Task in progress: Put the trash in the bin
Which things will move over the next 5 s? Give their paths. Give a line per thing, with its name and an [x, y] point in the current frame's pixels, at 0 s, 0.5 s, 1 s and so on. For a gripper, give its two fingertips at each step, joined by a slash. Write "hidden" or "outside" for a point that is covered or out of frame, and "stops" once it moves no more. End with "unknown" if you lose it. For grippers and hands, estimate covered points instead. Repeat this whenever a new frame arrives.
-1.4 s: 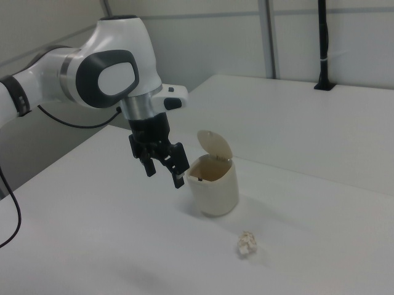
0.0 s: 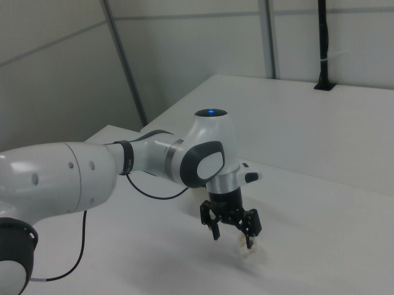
crumpled white paper ball: [247, 244] [247, 244] [242, 229] [234, 204] [226, 179] hidden hidden hidden hidden hidden hidden
gripper: [249, 246]/[219, 239] [258, 245]/[230, 236] [257, 249]/[238, 244] [254, 224]/[245, 222] [233, 183]/[225, 182] [226, 165]/[218, 164] [214, 161]/[200, 160] [216, 166]/[192, 159] [199, 182]/[176, 173] [201, 184]/[177, 173] [201, 183]/[177, 169]

